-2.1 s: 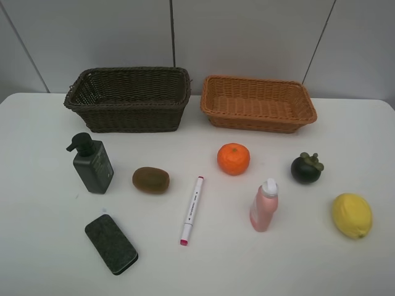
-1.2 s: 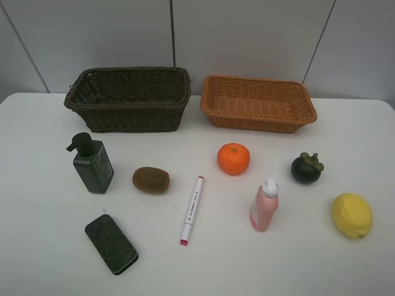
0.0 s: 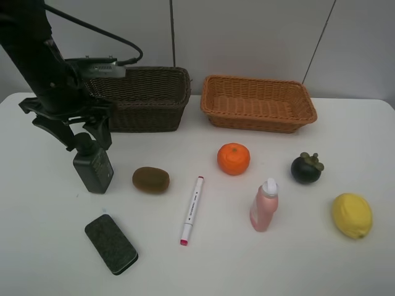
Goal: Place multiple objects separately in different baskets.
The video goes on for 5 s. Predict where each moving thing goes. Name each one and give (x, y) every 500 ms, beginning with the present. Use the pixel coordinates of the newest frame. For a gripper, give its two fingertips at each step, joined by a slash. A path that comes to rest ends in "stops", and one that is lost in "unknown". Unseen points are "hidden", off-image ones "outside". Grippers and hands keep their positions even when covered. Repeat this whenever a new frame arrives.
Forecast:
dark pump bottle: (92, 164) (92, 164) (91, 152) (103, 123) (117, 91) (118, 93) (118, 100) hidden (117, 102) stops
brown kiwi: (151, 180) (151, 180) (151, 180) (151, 180) (151, 180) (151, 180) (151, 180) (151, 180) (148, 178) (155, 162) (167, 140)
left gripper: (70, 150)/(107, 149) (75, 168)/(112, 171) (75, 152)/(100, 156) (85, 120)/(109, 121) (97, 86)/(124, 82) (123, 89)/(144, 91) (151, 100)/(165, 109) (147, 144)/(155, 156) (145, 172)/(152, 185) (152, 160)/(164, 174) (160, 138)/(180, 151)

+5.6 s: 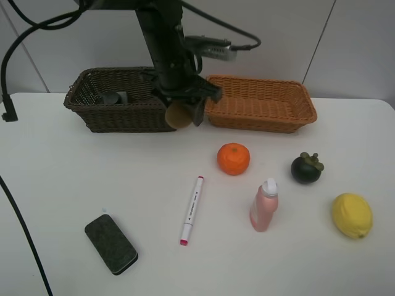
brown kiwi: (180, 115) (225, 79) (221, 100) (220, 101) hidden hidden hidden hidden (220, 101) stops
white marker with red ends: (192, 211) (192, 211) (192, 211) (192, 211) (192, 211) (192, 211) (189, 209) (193, 171) (178, 85) (160, 58) (157, 84)
left gripper: (169, 112)/(197, 125) (213, 79)/(238, 84) (209, 89)/(239, 95) (205, 93)/(242, 96) (193, 126)/(229, 134) (180, 167)/(211, 182) (174, 200)/(194, 216) (191, 166)/(200, 172) (174, 84)/(183, 88) (144, 52)/(161, 57) (123, 64)/(153, 71)

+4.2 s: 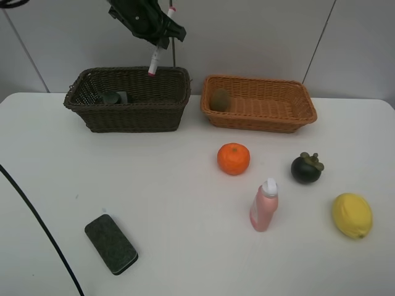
white marker with red ends: (162, 42) (159, 68) (156, 90) stops
left gripper: (157, 45)/(165, 49) (136, 57)/(157, 62) (121, 68)/(153, 73) (97, 122)/(141, 120) (54, 207)/(114, 197) (55, 259)/(115, 238) (75, 260)/(128, 240) (82, 256)/(133, 236) (88, 252)/(136, 232) (79, 265)/(129, 246) (84, 255)/(131, 240)

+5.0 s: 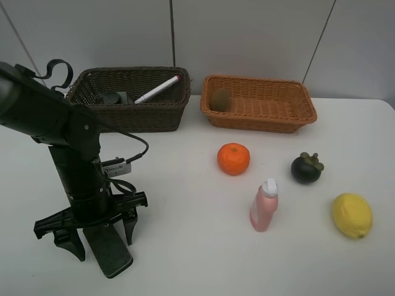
black board eraser: (107, 248) (123, 182) (138, 117) (145, 80) (146, 80) (145, 91) stops
left gripper: (83, 260)/(130, 245) (102, 192)/(141, 179) (122, 124)/(152, 112) (133, 84)/(156, 77) (131, 73)/(156, 69) (137, 66)/(166, 63) (172, 65)/(204, 64) (120, 76)/(157, 75) (15, 123)/(67, 125) outside outside

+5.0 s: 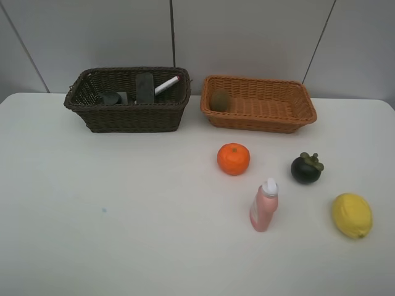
yellow lemon: (352, 215) (352, 215) (352, 215) (352, 215) (352, 215) (352, 215) (352, 215) (350, 215) (349, 215) (352, 203) (358, 167)
right gripper: outside outside outside outside outside (354, 191)/(394, 201) (341, 199)/(388, 208) (329, 208)/(379, 217) (328, 215)/(378, 222) (326, 209)/(375, 216) (332, 177)/(376, 181)

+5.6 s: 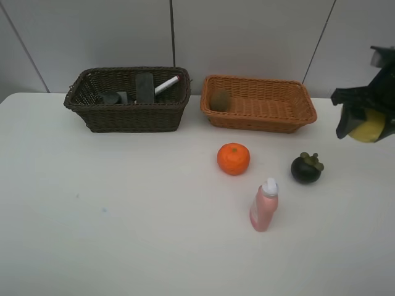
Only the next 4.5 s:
yellow lemon: (365, 123) (317, 88) (294, 94) (289, 101) (289, 105) stops
dark mangosteen: (307, 168) (307, 168) (307, 168) (307, 168) (307, 168) (307, 168) (309, 168) (313, 169) (304, 121) (276, 92)
right gripper: (339, 138)/(378, 140) (299, 97)/(324, 102) (280, 97)/(306, 100) (290, 94)/(323, 98) (297, 119)/(333, 123) (296, 160)/(332, 163) (292, 168)/(325, 169) (295, 176)/(327, 174) (285, 127)/(315, 128) (260, 95)/(287, 97)

